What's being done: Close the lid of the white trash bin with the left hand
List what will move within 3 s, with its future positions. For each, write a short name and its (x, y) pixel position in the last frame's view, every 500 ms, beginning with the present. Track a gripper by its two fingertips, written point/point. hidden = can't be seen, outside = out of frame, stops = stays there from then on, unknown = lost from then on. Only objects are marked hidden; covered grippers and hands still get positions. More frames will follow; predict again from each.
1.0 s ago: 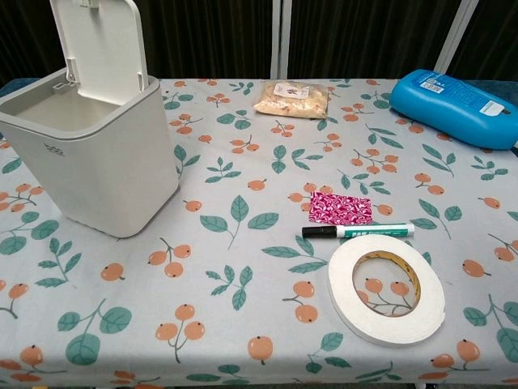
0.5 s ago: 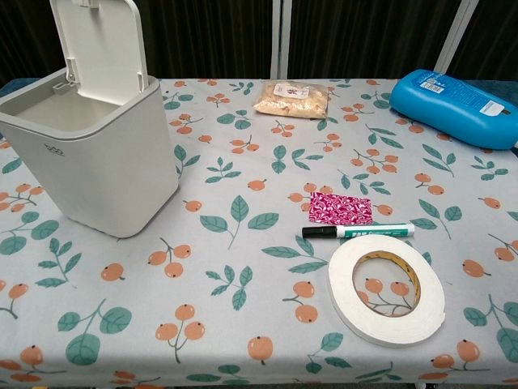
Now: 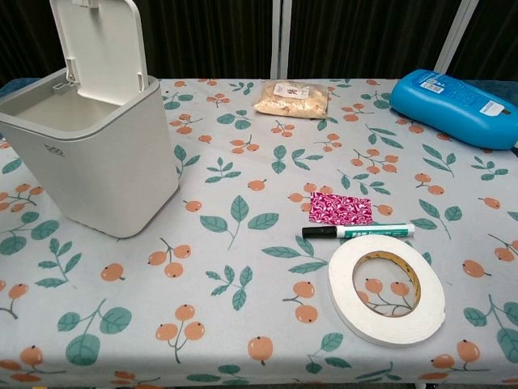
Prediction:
white trash bin lid: (102, 45) (102, 45) (100, 46) (86, 49) (71, 71) (71, 97) (74, 100)
left gripper: outside (71, 0)/(109, 0) (71, 14)/(116, 0) (46, 29)/(110, 7) (42, 61)/(95, 38) (60, 96)/(75, 68) (60, 105)/(72, 79)

